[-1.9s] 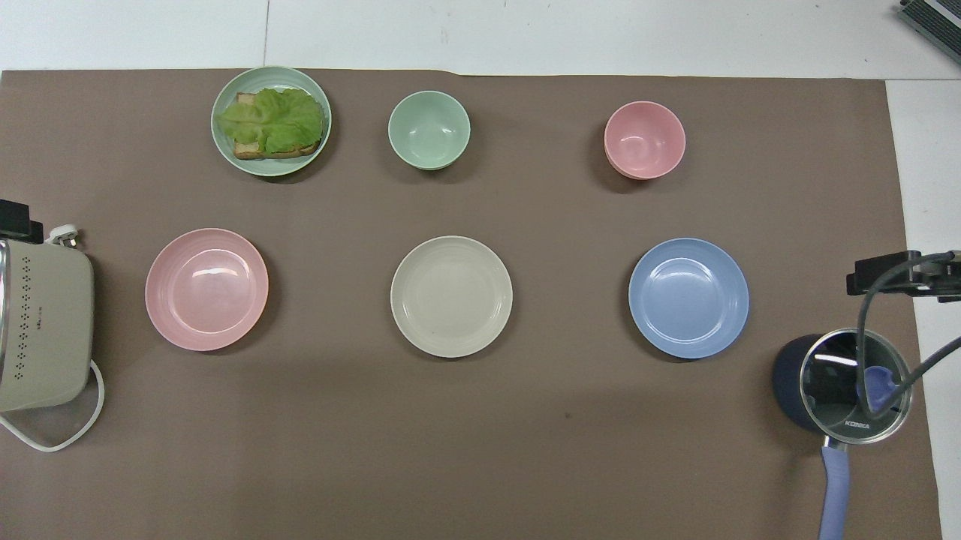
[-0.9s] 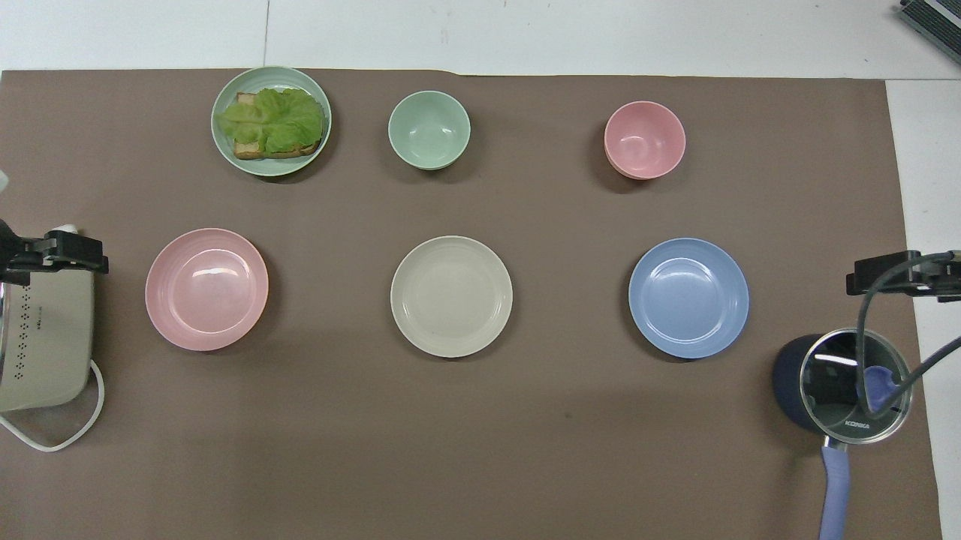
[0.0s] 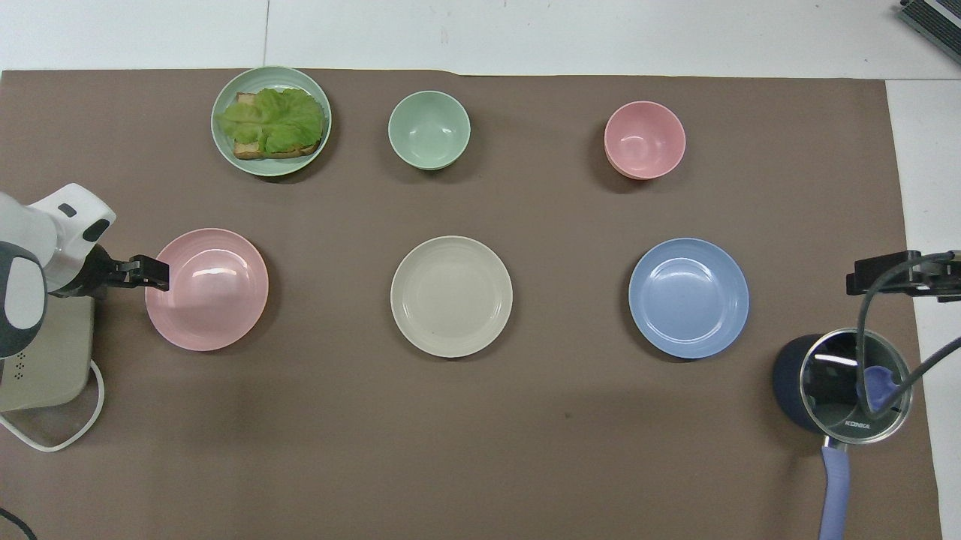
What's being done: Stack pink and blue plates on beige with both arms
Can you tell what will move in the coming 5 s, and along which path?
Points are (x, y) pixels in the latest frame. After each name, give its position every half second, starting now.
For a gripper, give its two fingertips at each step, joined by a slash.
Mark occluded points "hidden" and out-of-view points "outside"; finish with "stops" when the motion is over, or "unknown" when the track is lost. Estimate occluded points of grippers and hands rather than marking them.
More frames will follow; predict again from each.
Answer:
pink plate: (207, 289) (207, 289) (207, 289) (210, 290) (219, 296) (255, 286) (333, 278) (408, 276) (444, 286) (451, 292) (451, 296)
robot's left gripper: (162, 283)/(103, 291) (165, 292)/(108, 301) (175, 297)/(121, 306) (159, 302)/(151, 303) (156, 305)/(153, 305) (180, 293)/(177, 293) (269, 286)/(266, 286) (352, 287)/(349, 288) (387, 299)/(384, 300) (394, 305)/(391, 306) (409, 300)/(376, 308)

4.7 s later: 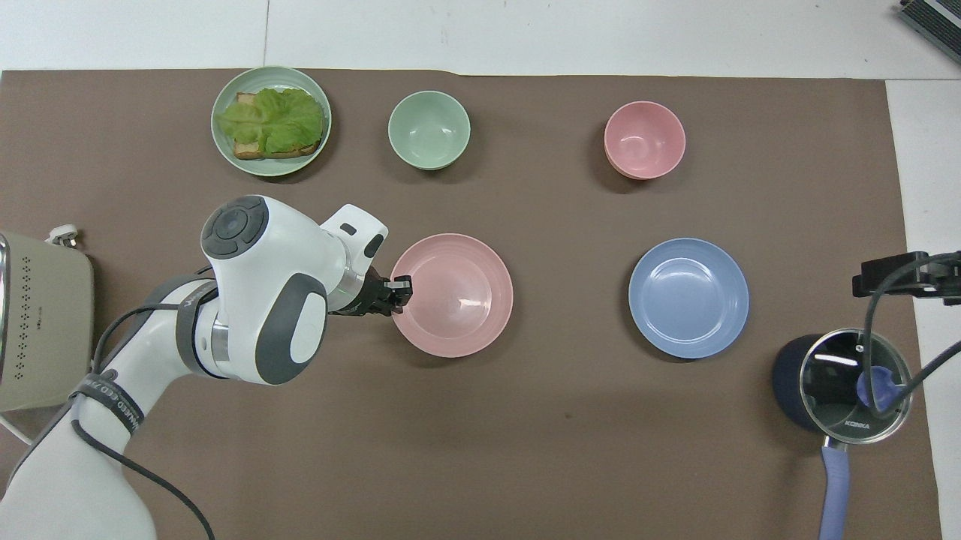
blue plate: (688, 297) (688, 297) (688, 297) (688, 297) (688, 297) (688, 297) (688, 297) (687, 297) (683, 281) (701, 274) (686, 272)
robot's left gripper: (397, 305)/(390, 307) (413, 295)/(366, 308) (346, 264)/(295, 280) (242, 231)/(188, 247) (198, 240)/(140, 251) (156, 233)/(88, 242) (122, 230)/(48, 240) (84, 236)/(3, 247) stops
robot's right gripper: (946, 294)/(861, 286) (946, 294)/(861, 286) (934, 286)/(851, 278) (873, 269)/(802, 264) (824, 262)/(763, 257) (793, 263)/(738, 262) (774, 277)/(723, 277) (757, 283)/(722, 283) (739, 280)/(735, 280) (769, 270)/(766, 270) (758, 265)/(755, 265)

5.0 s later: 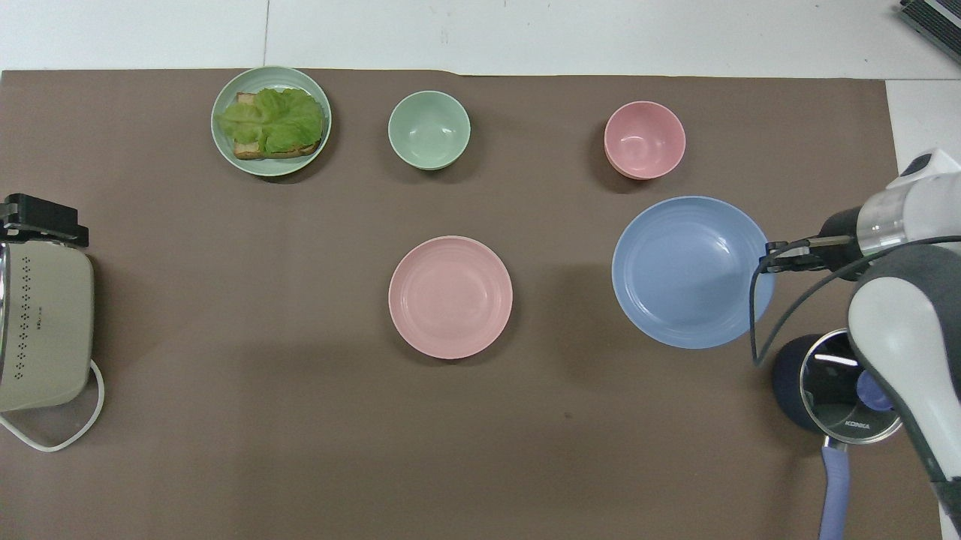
blue plate: (694, 272) (573, 274) (489, 274) (459, 285) (451, 291) stops
robot's right gripper: (765, 265)/(763, 265) (642, 276)/(639, 276) (559, 282)/(556, 282) (522, 289)/(520, 289) (511, 297)/(508, 297) (511, 298)/(508, 298) (520, 299)/(499, 297) (580, 267)/(524, 257) (672, 250)/(608, 242) (793, 251)/(719, 240) (910, 258)/(826, 247)

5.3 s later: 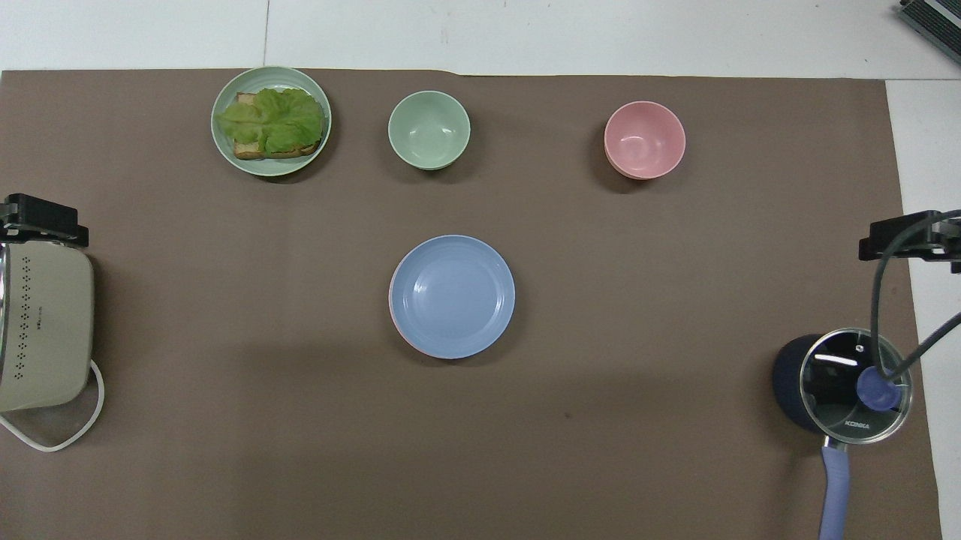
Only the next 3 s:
robot's right gripper: (953, 262)/(866, 250) (956, 271)/(869, 262) outside/(883, 268) outside/(884, 272) stops

